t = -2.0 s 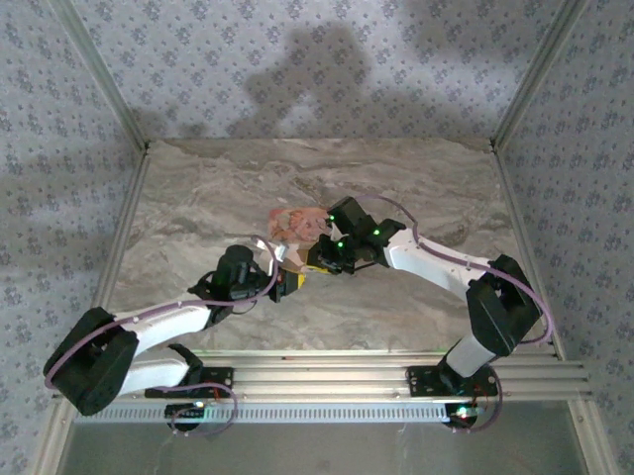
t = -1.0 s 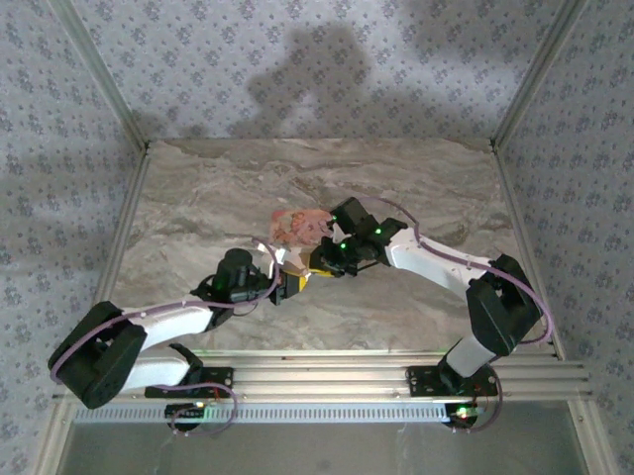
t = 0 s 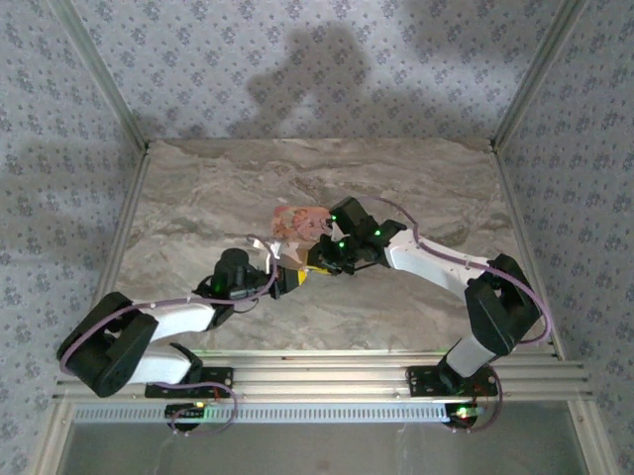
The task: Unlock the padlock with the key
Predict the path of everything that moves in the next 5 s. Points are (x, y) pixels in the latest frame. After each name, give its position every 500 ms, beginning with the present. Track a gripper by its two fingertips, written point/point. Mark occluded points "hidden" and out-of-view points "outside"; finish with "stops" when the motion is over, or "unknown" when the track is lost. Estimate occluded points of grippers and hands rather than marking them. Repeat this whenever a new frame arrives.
pink storybook-shaped box: (319, 237) (328, 236) (334, 237) (335, 237) (335, 237) (335, 237) (336, 238) (338, 238) stops
small blue padlock: (312, 268) (318, 278) (324, 284) (323, 286) (323, 287) (322, 286) hidden hidden hidden hidden hidden
small silver key: (305, 269) (312, 279) (318, 285) (318, 287) (318, 289) (318, 288) hidden hidden hidden hidden hidden
robot's left gripper: (304, 273)/(305, 273) (313, 283)/(314, 283) (317, 287)/(317, 287) (319, 291)/(320, 291) (320, 292)/(320, 292) (320, 293)/(321, 294) (323, 294)/(323, 295) (328, 295)/(328, 295) (330, 294)/(330, 294) stops
robot's right gripper: (308, 266)/(312, 268) (316, 276)/(320, 278) (313, 278)/(329, 287) (326, 278)/(342, 287) (327, 281)/(342, 290) (323, 276)/(336, 284) (328, 279)/(332, 281) (323, 277)/(339, 288) (330, 284)/(342, 291) (337, 280)/(353, 291) (342, 280)/(350, 286)

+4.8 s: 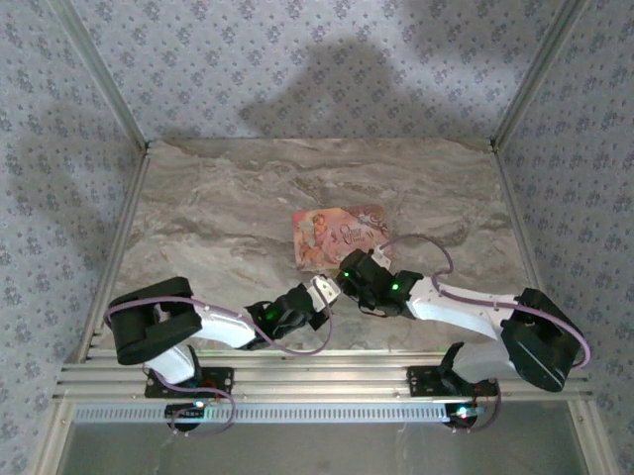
pink storybook-shaped box: (342, 238) (341, 238) (340, 238) (340, 238) (345, 241) (349, 241) (351, 239) (352, 237) (341, 237) (325, 238) (318, 238)
small silver key: hidden hidden hidden hidden (352, 292) (354, 290) (357, 289) hidden (356, 276) (350, 274) (344, 276)
robot's left gripper: (333, 292)/(334, 292) (333, 293)/(334, 293) (333, 294)/(333, 294) (333, 295)/(333, 295) (310, 278)/(327, 294) (290, 282)/(308, 295) (278, 284)/(296, 297) (275, 287)/(294, 300) stops
robot's right gripper: (342, 279)/(352, 287) (342, 281)/(347, 284) (339, 280)/(347, 286) (340, 283)/(341, 284) (352, 283)/(352, 283) (362, 280)/(363, 280) (368, 273)/(368, 273) (373, 265)/(373, 266) (358, 260)/(359, 260) (353, 259)/(353, 259) (345, 262)/(345, 263)

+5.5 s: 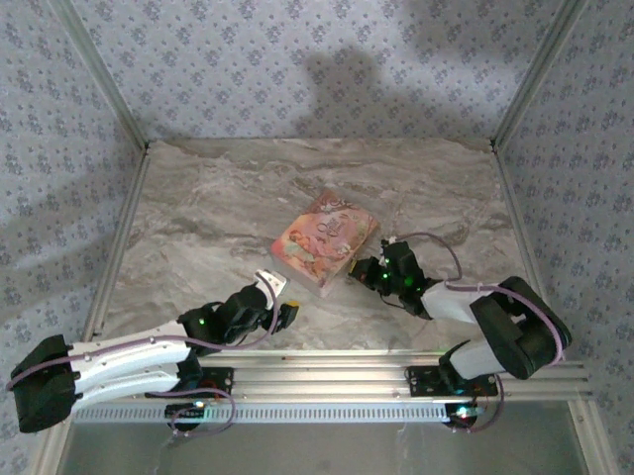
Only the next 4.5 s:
small blue padlock: (352, 271) (359, 269) (367, 268) (380, 269) (390, 269) stops
small silver key: (350, 280) (356, 278) (363, 277) (377, 280) (389, 281) stops
robot's left gripper: (276, 290)/(295, 303) (276, 290)/(295, 303) (274, 290)/(293, 303) (259, 272)/(291, 288) (241, 264)/(275, 274) (202, 244)/(239, 245) (174, 253)/(210, 250) (179, 238)/(212, 235) (183, 228)/(215, 226) (183, 228)/(215, 226)
robot's right gripper: (352, 269)/(353, 269) (358, 256)/(359, 256) (365, 259)/(365, 260) (379, 256)/(380, 256) (387, 270)/(396, 273) (407, 243)/(438, 249) (426, 251)/(462, 254) (430, 236)/(465, 240) (425, 223)/(459, 226) (425, 224)/(459, 227)

